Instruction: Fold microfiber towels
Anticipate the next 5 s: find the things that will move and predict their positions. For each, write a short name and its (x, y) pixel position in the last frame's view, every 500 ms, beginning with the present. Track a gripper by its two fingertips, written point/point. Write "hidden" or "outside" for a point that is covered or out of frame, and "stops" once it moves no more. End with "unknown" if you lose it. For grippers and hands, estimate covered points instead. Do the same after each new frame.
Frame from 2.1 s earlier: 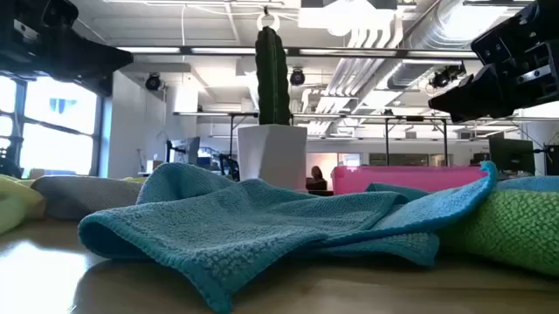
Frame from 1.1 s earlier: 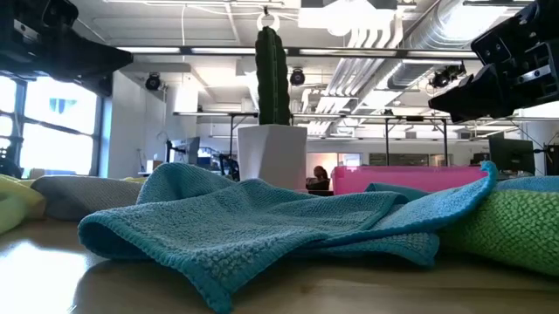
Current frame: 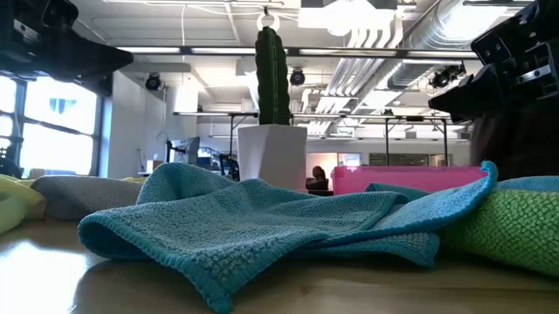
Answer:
yellow microfiber towel: (61, 192) (61, 192) (61, 192) (61, 192) (61, 192) (61, 192) (61, 192) (61, 192) (61, 192) (66, 192) (73, 191)
robot's left gripper: (131, 53)/(131, 53) (131, 53)/(131, 53) (131, 53)/(131, 53) (131, 53)/(131, 53) (131, 44)/(131, 44) (132, 38)/(132, 38) (136, 39)/(136, 39) (134, 12)/(134, 12) (162, 30)/(162, 30) (163, 142)/(163, 142) (91, 191)/(91, 191)
robot's right gripper: (429, 103)/(429, 103) (429, 103)/(429, 103) (429, 103)/(429, 103) (429, 105)/(429, 105) (425, 76)/(425, 76) (424, 73)/(424, 73) (418, 76)/(418, 76) (413, 31)/(413, 31) (377, 37)/(377, 37) (366, 66)/(366, 66) (372, 75)/(372, 75)

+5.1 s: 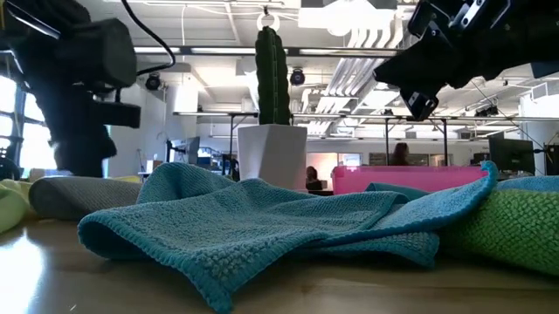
gray microfiber towel: (103, 198) (103, 198) (103, 198) (103, 198) (103, 198) (101, 198) (88, 199) (59, 197) (54, 194) stops
yellow microfiber towel: (74, 191) (77, 191) (77, 191) (86, 190) (116, 188) (122, 188) stops
robot's left gripper: (104, 186)/(104, 186) (142, 169)/(142, 169) (98, 174)/(98, 174) (78, 195)/(78, 195) (154, 172)/(154, 172) (187, 152)/(187, 152) (137, 220)/(137, 220) (73, 211)/(73, 211) (39, 194)/(39, 194) (156, 135)/(156, 135) (211, 129)/(211, 129)
robot's right gripper: (375, 74)/(375, 74) (379, 73)/(379, 73) (382, 85)/(382, 85) (376, 91)/(376, 91) (377, 94)/(377, 94) (382, 95)/(382, 95) (394, 128)/(394, 128) (411, 158)/(411, 158) (399, 163)/(399, 163) (385, 174)/(385, 174) (479, 215)/(479, 215)

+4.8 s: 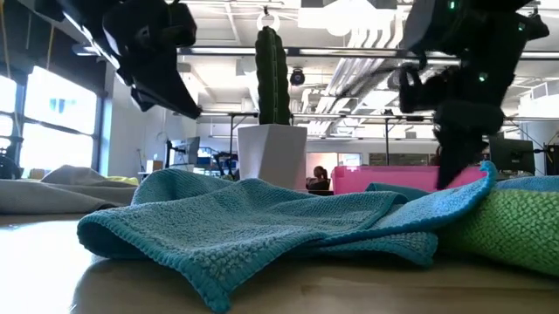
green microfiber towel: (511, 229) (512, 225) (512, 226) (512, 227) (547, 223) hidden hidden hidden hidden hidden hidden
blue microfiber towel: (485, 197) hidden hidden (543, 197) (543, 199) (546, 201) (550, 204) (551, 204) (551, 204) (551, 204) hidden
robot's left gripper: (199, 115)/(199, 115) (198, 164)/(198, 164) (209, 166)/(209, 166) (205, 140)/(205, 140) (181, 146)/(181, 146) (183, 137)/(183, 137) (192, 117)/(187, 111) (168, 83)/(123, 54) (117, 57)/(20, 12) (120, 52)/(21, 18) (79, 40)/outside
robot's right gripper: (443, 194)/(443, 194) outside outside outside outside outside (525, 102)/(525, 102) (385, 93)/(378, 97) (347, 76)/(324, 81) (306, 231)/(277, 206) (240, 245)/(218, 214)

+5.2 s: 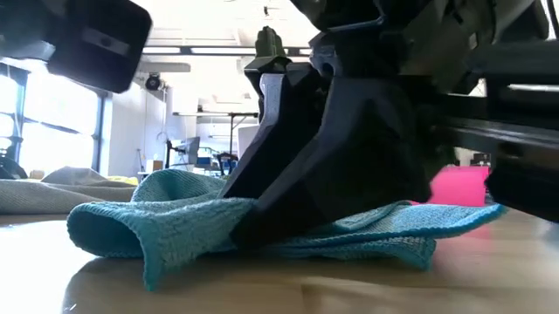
teal microfiber towel: (265, 222) (244, 191) (269, 168) (277, 163) (277, 149) (286, 144) (291, 142) (297, 152) (307, 172) (317, 193) (284, 204)
robot's left gripper: (5, 11)/outside (114, 42)/(32, 17) (202, 8)/(195, 4) (222, 24)/(232, 21) (207, 79)/(216, 75) (197, 125)/(205, 123) (214, 109)/(220, 110) (222, 164)/(225, 165) (221, 144)/(221, 144) (147, 153)/(147, 153) (94, 188)/(94, 188)
robot's right gripper: (235, 240)/(220, 218) (203, 145)/(203, 145) (233, 39)/(233, 39) (241, 0)/(241, 0) outside outside outside outside outside (344, 88)/(344, 88) (283, 147)/(283, 147)

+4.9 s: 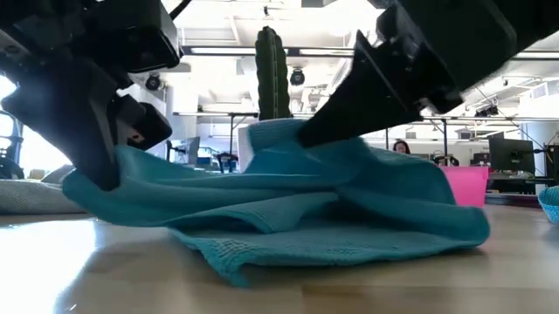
teal microfiber towel: (293, 203) (249, 208) (210, 208) (205, 192) (204, 185) (192, 177) (156, 201) (152, 221) (159, 232) (165, 233) (167, 233)
robot's left gripper: (107, 187)/(107, 187) (34, 189)/(33, 189) outside outside outside outside outside outside (18, 138)/(17, 138) (57, 151)/(56, 151) (64, 152)/(63, 152)
robot's right gripper: (297, 141)/(297, 141) (250, 117)/(255, 132) (213, 48)/(230, 69) (174, 38)/(197, 65) (241, 106)/(255, 111) (329, 72)/(335, 65) (304, 112)/(306, 103) (247, 151)/(243, 146) (240, 148)/(229, 152) (250, 178)/(237, 183) (257, 192)/(243, 200)

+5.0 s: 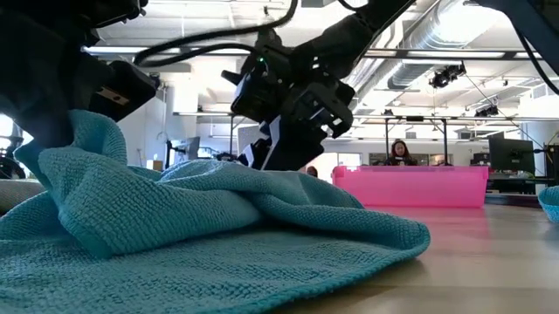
teal microfiber towel: (167, 233) (167, 233) (170, 232) (204, 207) (237, 183) (263, 158) (290, 133) (303, 100) (323, 105) (303, 92) (297, 92)
robot's left gripper: (64, 152)/(63, 152) (65, 152)/(65, 152) (73, 152)/(73, 152) (85, 155)/(84, 155) (158, 78)/(158, 78) (202, 28)/(202, 28) (206, 22)/(206, 22) outside outside outside outside
robot's right gripper: (257, 192)/(243, 200) (268, 192)/(256, 203) (270, 203)/(269, 203) (306, 151)/(306, 151) (329, 71)/(329, 71) (351, 15)/(351, 15) (358, 1)/(358, 1) outside outside outside outside

